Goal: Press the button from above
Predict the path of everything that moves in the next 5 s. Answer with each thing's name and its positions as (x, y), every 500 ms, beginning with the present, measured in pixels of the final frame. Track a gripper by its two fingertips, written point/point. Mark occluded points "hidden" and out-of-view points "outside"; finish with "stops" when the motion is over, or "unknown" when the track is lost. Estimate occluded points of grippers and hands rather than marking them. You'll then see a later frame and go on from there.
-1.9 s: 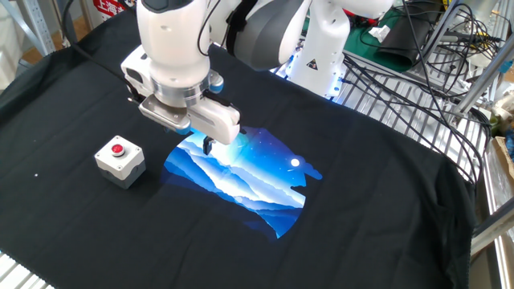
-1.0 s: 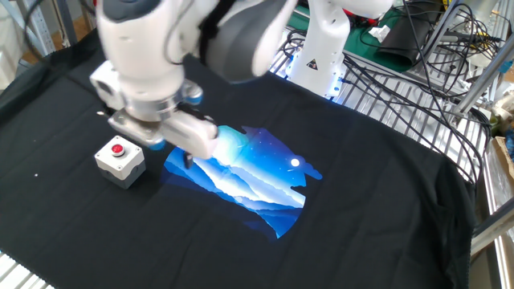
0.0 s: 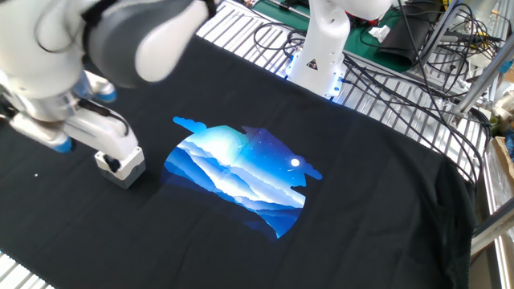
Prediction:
gripper: (76, 149)/(115, 168) (75, 143)/(113, 161) (85, 142)/(121, 160) (94, 141)/(130, 159) (94, 144)/(130, 161) (95, 144)/(131, 161) (94, 142)/(130, 160) (95, 147)/(130, 164) (112, 160)/(144, 178) (107, 159)/(141, 176) (107, 159)/(141, 176)

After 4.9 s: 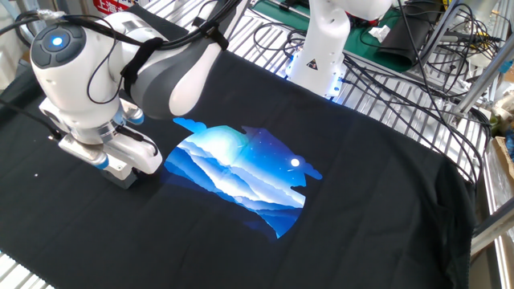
gripper: (107, 159)/(141, 176) (108, 159)/(141, 177) (107, 160)/(141, 176) (102, 153)/(136, 168) (113, 144)/(145, 159) (120, 148)/(153, 162) stops

